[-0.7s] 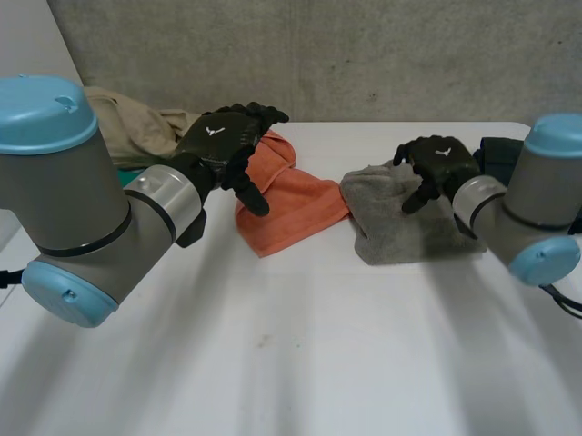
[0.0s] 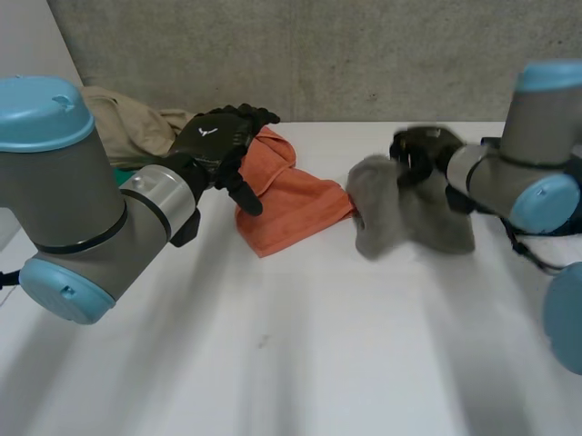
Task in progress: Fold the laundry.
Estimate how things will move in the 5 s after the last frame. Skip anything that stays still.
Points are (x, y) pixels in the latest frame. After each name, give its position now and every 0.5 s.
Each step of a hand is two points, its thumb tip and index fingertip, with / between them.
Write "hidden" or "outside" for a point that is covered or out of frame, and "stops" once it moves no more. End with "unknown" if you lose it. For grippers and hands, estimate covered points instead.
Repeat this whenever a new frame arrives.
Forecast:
gray towel: (409, 204) (389, 202) (368, 208) (343, 229) (318, 251) (321, 245) (319, 251) (315, 271) (315, 276) (326, 240) (358, 159)
left robot hand: (256, 211)/(276, 119) (287, 220)/(299, 163) (284, 235)/(293, 194) (229, 259)/(244, 207) (175, 282)/(195, 220) (204, 263)/(221, 219) (204, 239)/(217, 210) (176, 237)/(188, 205) (169, 243)/(180, 202) (183, 217)/(194, 174) (245, 214)/(257, 156)
right robot hand: (403, 181)/(395, 156) (400, 125)/(386, 96) (408, 118)/(385, 82) (432, 183)/(398, 138) (456, 248)/(410, 193) (435, 226)/(404, 193) (454, 215)/(433, 197) (493, 225)/(474, 211) (475, 227)/(459, 207) (469, 209)/(452, 183) outside

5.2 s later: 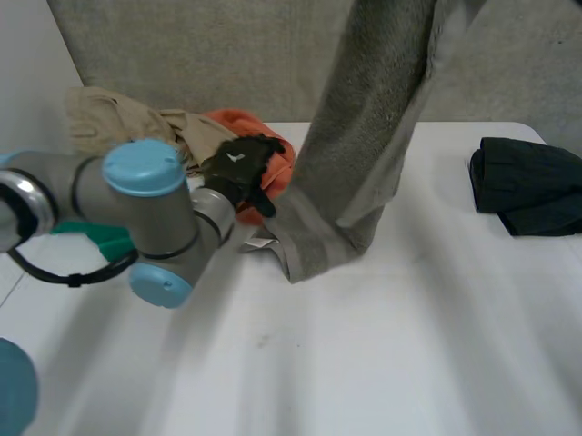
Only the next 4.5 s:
gray towel: (371, 127) (324, 158) (316, 98) (303, 154) (291, 225) (289, 227) (327, 211) (318, 234) (317, 238) (322, 235)
left robot hand: (270, 213)/(282, 149) (193, 161)/(201, 119) (168, 77)/(171, 49) (191, 158)/(196, 134) (172, 248)/(179, 216) (155, 275)/(164, 245) (143, 195)/(150, 173) (131, 157)/(136, 138) (137, 211)/(143, 193) (146, 283)/(155, 267)
right robot hand: outside (498, 152)/(481, 132) (495, 87)/(488, 62) (462, 163)/(455, 140) (455, 248)/(443, 229) (456, 255)/(445, 236) (508, 197)/(495, 175) (548, 145)/(537, 128) (550, 203)/(536, 187) (543, 286)/(525, 270)

